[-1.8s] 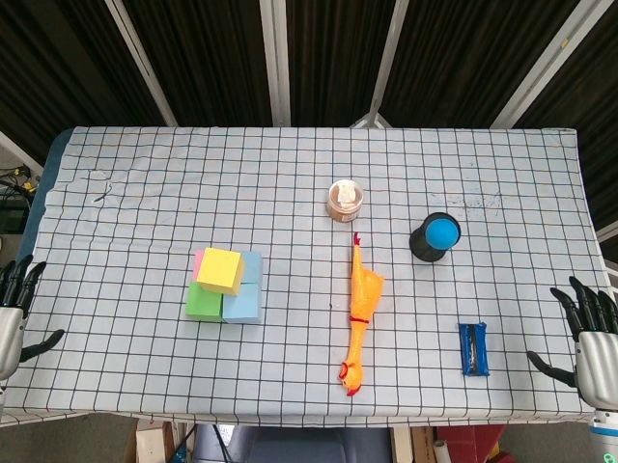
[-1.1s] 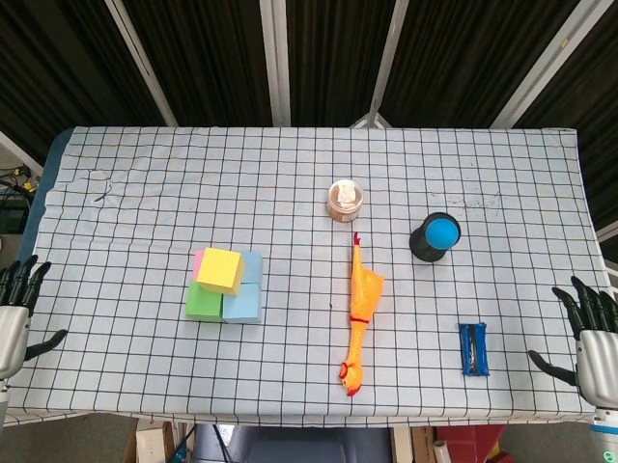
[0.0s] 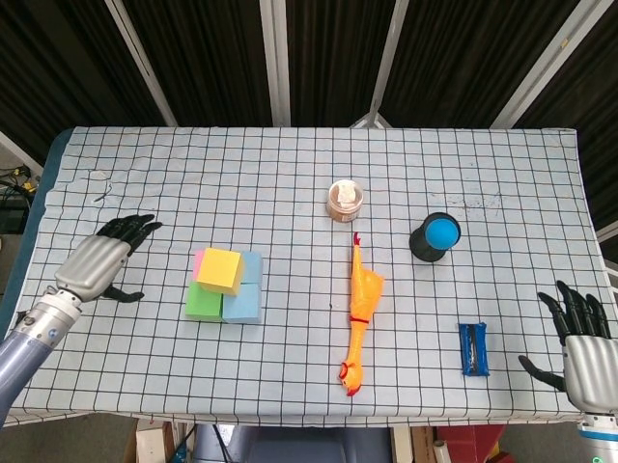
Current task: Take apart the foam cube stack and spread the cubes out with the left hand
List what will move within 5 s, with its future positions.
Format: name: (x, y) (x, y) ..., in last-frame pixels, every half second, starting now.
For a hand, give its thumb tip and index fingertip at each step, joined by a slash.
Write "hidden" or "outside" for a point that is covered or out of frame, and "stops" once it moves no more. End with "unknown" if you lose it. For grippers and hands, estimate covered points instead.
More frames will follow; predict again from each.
yellow foam cube: (220, 271) (220, 271) (215, 264) (210, 249) (178, 205) (209, 210) stops
pink foam cube: (210, 269) (210, 269) (210, 269) (210, 269) (210, 269) (210, 269) (210, 269) (210, 269) (211, 269) (220, 269) (228, 267)
light blue foam cube: (244, 270) (244, 270) (244, 270) (244, 270) (244, 270) (244, 270) (244, 270) (244, 270) (245, 270) (253, 270) (262, 270)
left robot hand: (143, 295)/(161, 225) (189, 295)/(215, 231) (205, 285)/(224, 234) (215, 270)/(231, 231) (185, 227)/(195, 185) (197, 222)/(206, 165) (156, 274)/(170, 213) (131, 316)/(151, 254) (171, 320)/(195, 262) (189, 321)/(215, 262) (195, 321)/(222, 261)
right robot hand: (519, 357)/(539, 294) (527, 356)/(548, 292) (529, 356)/(551, 292) (530, 357)/(553, 292) (523, 355)/(544, 292) (523, 354)/(545, 290) (526, 355)/(547, 291) (528, 356)/(550, 292) (531, 355)/(555, 290) stops

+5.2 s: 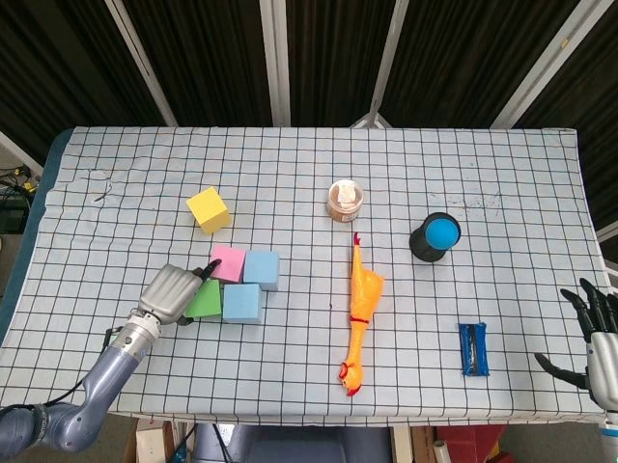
pink foam cube: (227, 265) (225, 263) (225, 263) (241, 245) (237, 239) (234, 247) (246, 251) (254, 256) (262, 262) (238, 221) (244, 205)
green foam cube: (203, 300) (188, 299) (182, 307) (213, 277) (205, 252) (197, 248) (210, 269) (231, 291) (264, 308) (229, 254) (219, 281)
light blue foam cube: (262, 270) (262, 270) (262, 270) (269, 265) (270, 264) (272, 264) (278, 264) (290, 267) (300, 267) stops
light blue foam cube: (242, 304) (242, 304) (242, 304) (253, 295) (255, 293) (255, 293) (257, 294) (273, 300) (305, 313) stops
left robot hand: (192, 320)/(220, 260) (178, 321)/(203, 258) (172, 328)/(198, 265) (202, 297)/(228, 242) (194, 272)/(221, 218) (186, 268)/(213, 215) (199, 289)/(226, 234) (220, 310)/(249, 255) (250, 327)/(281, 273) (215, 271)/(251, 222) (207, 302)/(235, 243)
right robot hand: (536, 354)/(561, 289) (534, 355)/(558, 291) (530, 357)/(554, 291) (531, 357)/(554, 292) (529, 358)/(553, 293) (529, 359)/(551, 294) (529, 359)/(551, 294) (528, 359)/(550, 294) (529, 360)/(551, 294) (524, 361)/(544, 296) (524, 360)/(545, 294)

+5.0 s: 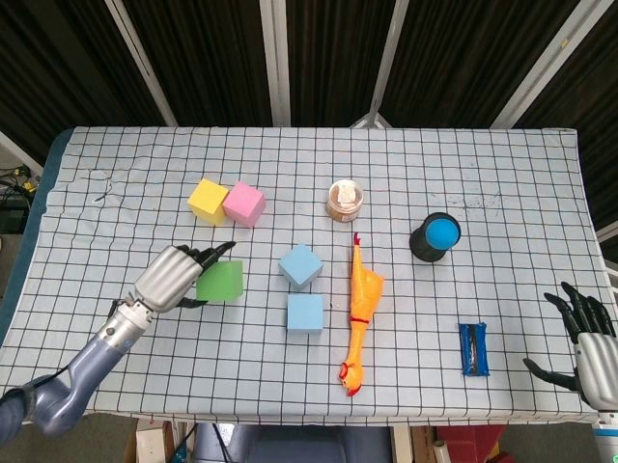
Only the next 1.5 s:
green foam cube: (219, 281) (202, 304) (226, 295) (225, 295)
left robot hand: (207, 302)/(235, 243) (178, 329)/(204, 267) (168, 324)/(180, 259) (141, 325)/(135, 253)

